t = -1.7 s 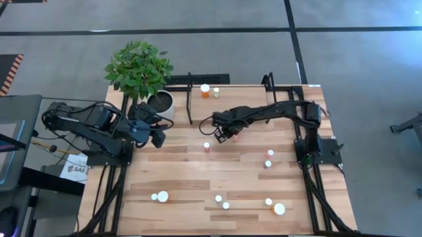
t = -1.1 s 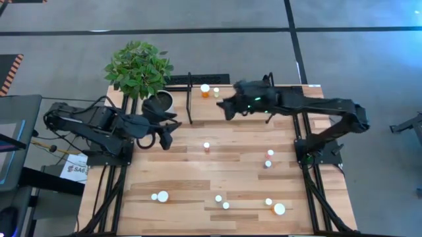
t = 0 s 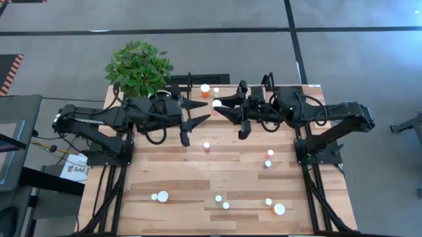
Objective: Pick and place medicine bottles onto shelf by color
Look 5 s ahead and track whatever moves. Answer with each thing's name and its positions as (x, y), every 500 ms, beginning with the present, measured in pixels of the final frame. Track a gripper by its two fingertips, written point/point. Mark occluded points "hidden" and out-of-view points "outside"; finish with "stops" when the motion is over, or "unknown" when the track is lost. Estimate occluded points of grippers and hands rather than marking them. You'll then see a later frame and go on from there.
pink bottle with white cap: (216, 107) (215, 106) (208, 108) (208, 109) (208, 111) (211, 117) (219, 131) (224, 139) stops
robot's left gripper: (208, 105)/(210, 115) (209, 102)/(212, 118) (211, 104)/(214, 118) (212, 107)/(213, 115) (212, 109)/(213, 114) (213, 114)/(214, 119) (225, 137)/(224, 141) (226, 143)/(225, 146) stops
robot's right gripper: (215, 107)/(215, 99) (213, 107)/(213, 99) (206, 109)/(206, 102) (206, 110)/(206, 102) (206, 112)/(206, 103) (226, 110)/(228, 102) (228, 135)/(231, 125) (225, 144)/(227, 133) (219, 146)/(221, 135) (221, 144)/(222, 137) (221, 143)/(222, 137)

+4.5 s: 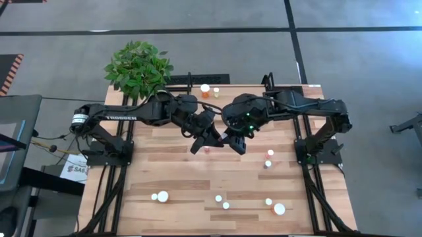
robot's left gripper: (224, 142)/(223, 145) (224, 142)/(223, 145) (225, 136)/(224, 144) (224, 121)/(224, 127) (208, 95)/(209, 104) (188, 83)/(191, 93) (187, 82)/(190, 92) stops
robot's right gripper: (221, 144)/(222, 137) (221, 143)/(222, 137) (225, 139)/(227, 134) (241, 119)/(244, 114) (235, 99)/(238, 94) (229, 95)/(233, 91) (224, 94)/(227, 91) (227, 94)/(230, 90) (228, 93)/(231, 89) (228, 94)/(231, 90) (232, 95)/(235, 91)

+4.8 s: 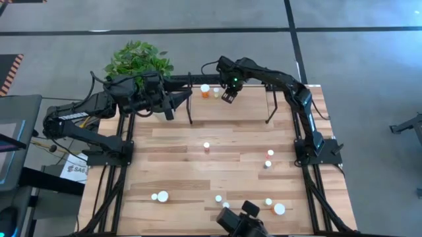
robot's left gripper: (187, 82)/(192, 91) (185, 79)/(191, 87) (189, 81)/(195, 89) (189, 81)/(194, 89) (189, 81)/(194, 89) (189, 82)/(195, 90) (189, 82)/(195, 90) (189, 82)/(195, 90) (189, 82)/(195, 89) (189, 86)/(195, 94) (192, 97)/(196, 106)
robot's right gripper: (231, 95)/(233, 91) (239, 94)/(241, 90) (231, 100)/(234, 96) (228, 96)/(230, 92) (227, 95)/(229, 91) (228, 98)/(230, 94) (228, 96)/(230, 91) (229, 98)/(232, 90) (239, 98)/(244, 91) (247, 112)/(252, 104) (250, 126)/(255, 117)

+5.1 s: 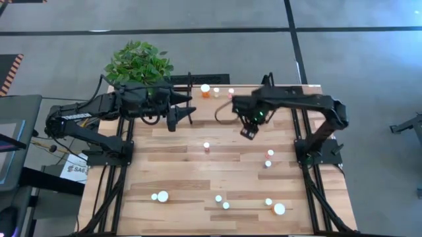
robot's left gripper: (192, 99)/(196, 108) (194, 108)/(195, 118) (194, 105)/(196, 116) (193, 102)/(196, 112) (193, 100)/(196, 109) stops
robot's right gripper: (252, 130)/(258, 121) (267, 159)/(277, 152) (267, 168)/(277, 164) (266, 168)/(275, 163) (263, 167)/(273, 163) (259, 163)/(268, 159) (261, 163)/(267, 160) (261, 165)/(269, 161) (261, 165)/(266, 163) (247, 146)/(252, 143) (244, 118)/(249, 115)

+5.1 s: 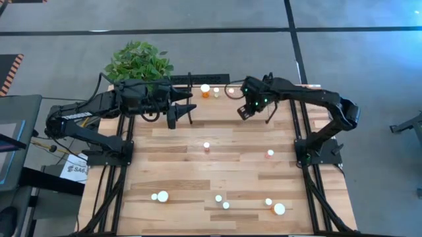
robot's left gripper: (193, 96)/(196, 105) (191, 89)/(195, 98) stops
robot's right gripper: (246, 114)/(250, 111) (244, 108)/(248, 104) (244, 98)/(247, 94) (245, 95)/(248, 91) (244, 95)/(247, 91) (243, 95)/(245, 91) stops

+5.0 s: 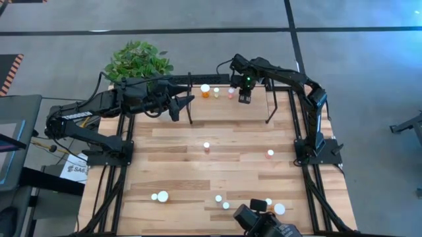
robot's left gripper: (188, 88)/(194, 96) (188, 88)/(194, 96) (188, 89)/(194, 97) (188, 89)/(194, 97) (188, 89)/(194, 97) (188, 89)/(194, 96) (188, 92)/(193, 99) (186, 112)/(191, 119) (156, 149)/(159, 159) (149, 172)/(149, 185) (152, 190)/(152, 201)
robot's right gripper: (242, 96)/(243, 91) (242, 96)/(243, 91) (242, 96)/(243, 91) (241, 96)/(243, 91) (241, 97)/(242, 91) (244, 93)/(247, 85) (253, 96)/(258, 89) (255, 102)/(261, 95) (256, 127)/(263, 119) (251, 141)/(257, 131) (251, 141)/(256, 130)

